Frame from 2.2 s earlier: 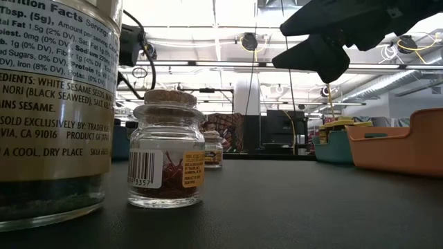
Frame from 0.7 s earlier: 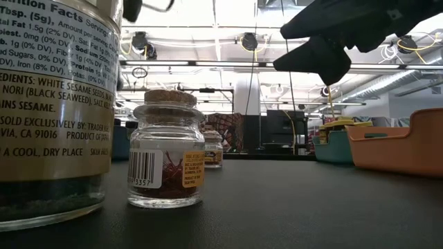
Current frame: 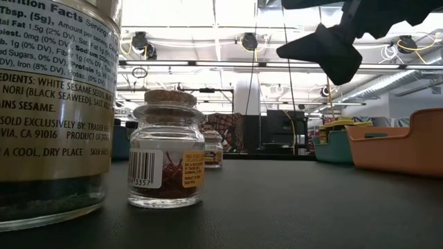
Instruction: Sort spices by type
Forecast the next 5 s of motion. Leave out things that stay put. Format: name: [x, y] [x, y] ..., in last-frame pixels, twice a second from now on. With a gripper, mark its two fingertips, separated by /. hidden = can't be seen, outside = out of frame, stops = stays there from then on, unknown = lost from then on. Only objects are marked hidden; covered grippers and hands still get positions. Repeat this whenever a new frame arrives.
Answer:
right gripper: [277, 51]/[282, 3] [260, 74]/[261, 26] [252, 53]/[254, 4] [251, 47]/[256, 0] [251, 47]/[256, 0] [251, 47]/[256, 0] [252, 47]/[256, 0] [252, 47]/[257, 0] [251, 43]/[256, 0] [250, 31]/[256, 0] outside

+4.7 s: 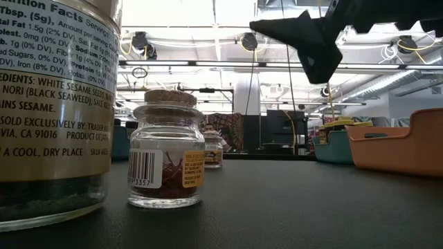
large sesame and nori seasoning jar: [54, 107] [54, 107] [54, 107] [54, 107] [54, 107] [54, 107] [54, 107] [54, 107] [50, 62] [47, 35] hidden
left gripper: outside outside outside outside outside [143, 35]/[90, 10] [126, 57]/[66, 14] [123, 61]/[66, 14] outside outside outside

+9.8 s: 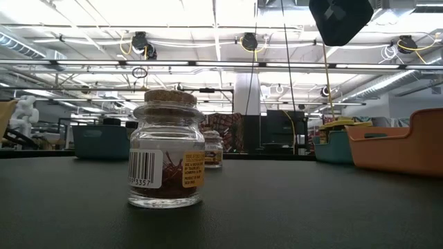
small corked saffron jar: [166, 150] [166, 150] [166, 150] [166, 150] [166, 150] [166, 150] [166, 150] [169, 149] [172, 148] [175, 146] [276, 103]
left gripper: outside outside [210, 74]/[206, 82] outside outside outside [116, 35]/[93, 3] [117, 38]/[95, 8] [118, 42]/[97, 15] [118, 46]/[99, 21] [117, 45]/[95, 19]
right gripper: outside outside outside outside outside outside [107, 10]/[76, 0] [118, 40]/[90, 32] [132, 78]/[107, 72] [146, 116]/[124, 112] [263, 88]/[248, 88]

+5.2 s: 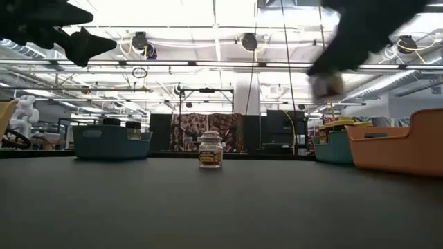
left gripper: [117, 44]/[93, 17] [117, 44]/[93, 17] [116, 44]/[93, 16] [116, 43]/[92, 14] [116, 44]/[93, 14] [119, 48]/[103, 20] [122, 53]/[113, 26] [124, 58]/[115, 31] [125, 55]/[118, 31] [125, 40]/[126, 21] [126, 25]/[133, 12]
right gripper: [320, 71]/[308, 72] [346, 109]/[336, 110] [367, 137]/[359, 137] [367, 124]/[360, 126] [355, 111]/[348, 112] [297, 97]/[288, 94] [239, 82]/[227, 75] [229, 114]/[216, 109] [222, 134]/[208, 130] [220, 137]/[206, 133] [218, 140]/[204, 136]

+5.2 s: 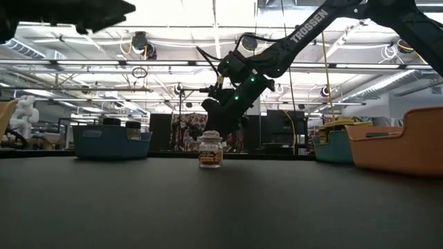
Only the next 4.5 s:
small corked saffron jar: hidden hidden hidden hidden hidden [213, 140] [242, 113] [278, 78] [344, 89] [391, 118]
left gripper: [126, 19]/[136, 8] [118, 24]/[128, 13] [144, 60]/[154, 50] [164, 87]/[172, 79] [168, 92]/[175, 85] [169, 91]/[176, 84] [171, 90]/[175, 82] [173, 89]/[175, 80] [176, 85]/[175, 73] [180, 79]/[177, 65]
right gripper: [217, 141]/[203, 137] [216, 135]/[203, 130] [219, 138]/[204, 132] [220, 141]/[209, 138] [220, 139]/[212, 138] [220, 135]/[213, 134] [250, 105]/[239, 104] [287, 68]/[271, 68] [353, 77]/[335, 77] [399, 105]/[381, 106]

